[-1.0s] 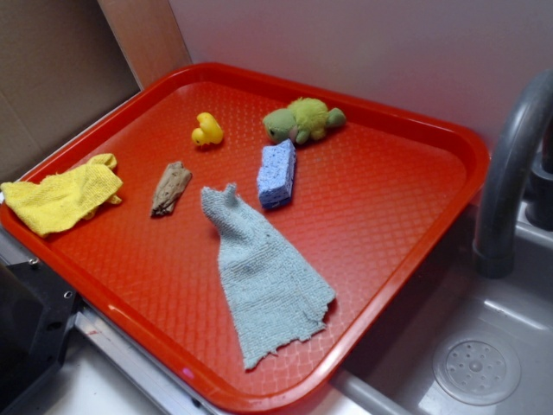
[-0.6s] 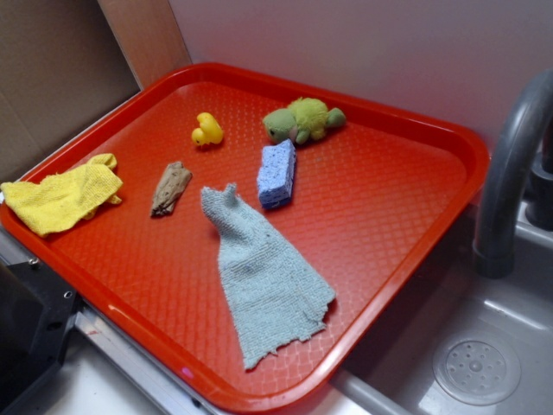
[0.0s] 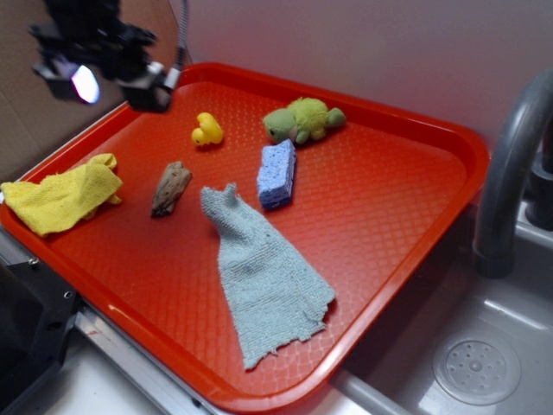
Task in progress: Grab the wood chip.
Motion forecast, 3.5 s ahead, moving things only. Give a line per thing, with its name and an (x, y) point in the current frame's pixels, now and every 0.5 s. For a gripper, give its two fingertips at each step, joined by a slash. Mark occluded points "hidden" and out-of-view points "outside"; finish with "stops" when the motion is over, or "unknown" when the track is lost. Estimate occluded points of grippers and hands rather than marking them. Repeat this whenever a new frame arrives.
brown wood chip: (171, 188) (171, 188) (168, 188) (167, 188) (166, 188) (156, 188) (113, 188) (82, 104)
robot's right gripper: (87, 96)/(145, 102) (115, 150)/(170, 148) (137, 171)/(186, 174) (146, 186)/(195, 192) (155, 190)/(188, 196) (156, 190)/(183, 195) (121, 175)/(148, 182) (78, 59)/(106, 62)

